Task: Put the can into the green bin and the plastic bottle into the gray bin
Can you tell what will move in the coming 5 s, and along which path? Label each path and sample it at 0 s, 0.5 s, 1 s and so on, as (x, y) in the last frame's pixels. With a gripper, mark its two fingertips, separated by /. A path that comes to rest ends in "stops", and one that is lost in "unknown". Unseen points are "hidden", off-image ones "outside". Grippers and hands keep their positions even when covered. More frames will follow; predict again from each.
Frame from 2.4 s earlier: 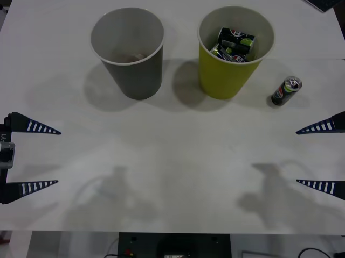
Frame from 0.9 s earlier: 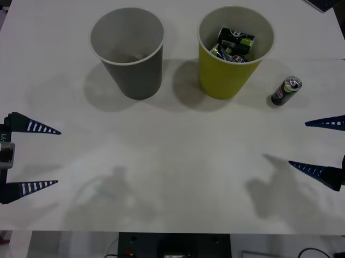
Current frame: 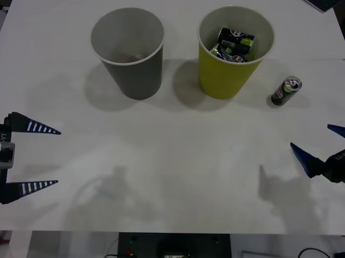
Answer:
robot's right gripper: (294, 144)/(328, 127) (297, 138)/(336, 135) (291, 132)/(326, 135) (285, 125)/(319, 127) (280, 112)/(314, 115) (276, 102)/(309, 105) (271, 93)/(303, 97) (269, 85)/(300, 90) (269, 83)/(298, 87) (279, 84)/(286, 85) (281, 82)/(284, 82)

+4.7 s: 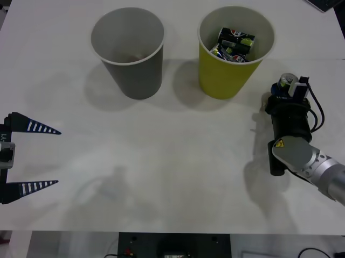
black Pepsi can: (284, 89) (283, 86) (286, 89) (297, 104) (311, 100) (325, 85) (339, 71) (325, 38) (286, 17) (253, 19) (240, 44)
robot's right gripper: (281, 84)/(283, 84) (278, 82)/(281, 81) (279, 85)/(282, 84) (288, 102)/(290, 100) (305, 114)/(307, 112) (322, 105)/(324, 104) (332, 76)/(335, 74) (313, 41)/(316, 39) (271, 18)/(273, 17) (244, 12)/(247, 10) (230, 20)/(254, 4)

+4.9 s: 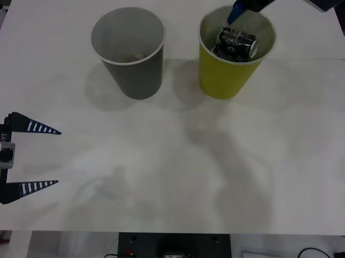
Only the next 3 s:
black Pepsi can: (240, 44) (244, 49) stops
robot's right gripper: (231, 19)/(252, 4) (254, 15)/outside (288, 20)/outside (311, 67)/(328, 30) (314, 127)/(322, 82) (317, 165)/(318, 118) (314, 178)/(316, 132)

